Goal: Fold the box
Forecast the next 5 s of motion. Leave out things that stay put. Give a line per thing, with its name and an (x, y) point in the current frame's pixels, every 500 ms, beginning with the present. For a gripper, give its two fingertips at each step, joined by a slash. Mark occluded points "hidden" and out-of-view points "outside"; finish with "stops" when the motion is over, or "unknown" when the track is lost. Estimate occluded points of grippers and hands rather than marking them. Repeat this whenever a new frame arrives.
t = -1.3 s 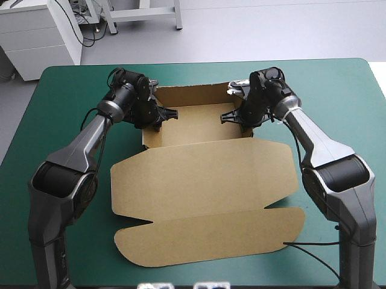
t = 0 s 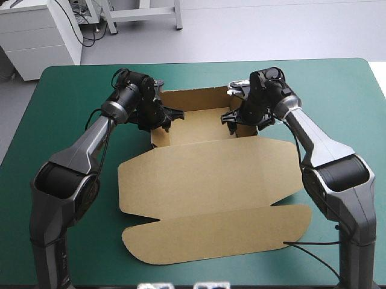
brown cardboard box with open lid: (211, 178) (211, 178) (211, 178) (211, 178) (211, 178) (211, 177) (220, 169) (229, 157) (303, 98) (306, 127) (309, 148)
left gripper: (148, 132)/(168, 132) (139, 109)/(163, 108) (130, 86)/(158, 84) (117, 80)/(145, 81) (87, 138)/(104, 157) (59, 195)/(71, 231) (62, 201)/(76, 236) (65, 207)/(81, 241) (65, 207)/(81, 241) (65, 210)/(81, 243) (65, 212)/(81, 244)
right gripper: (232, 134)/(259, 130) (232, 121)/(260, 117) (232, 109)/(260, 105) (232, 101)/(260, 96) (235, 111)/(263, 104) (232, 128)/(260, 121) (244, 118)/(260, 114) (256, 106)/(261, 105) (358, 64)/(364, 65) (357, 99)/(362, 100) (356, 123)/(361, 124)

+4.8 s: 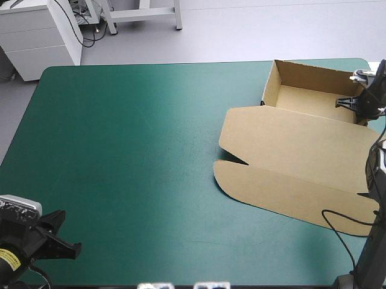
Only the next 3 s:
left gripper: (65, 211)/(81, 244) (65, 212)/(81, 245) (65, 212)/(81, 245) (65, 212)/(81, 245) (66, 210)/(82, 244) (69, 199)/(84, 238) (81, 216)/(91, 263)
right gripper: (356, 123)/(361, 124) (356, 123)/(361, 124) (345, 119)/(377, 122) (340, 65)/(373, 70) (283, 119)/(317, 113) (293, 177)/(303, 152) (299, 228)/(314, 189)

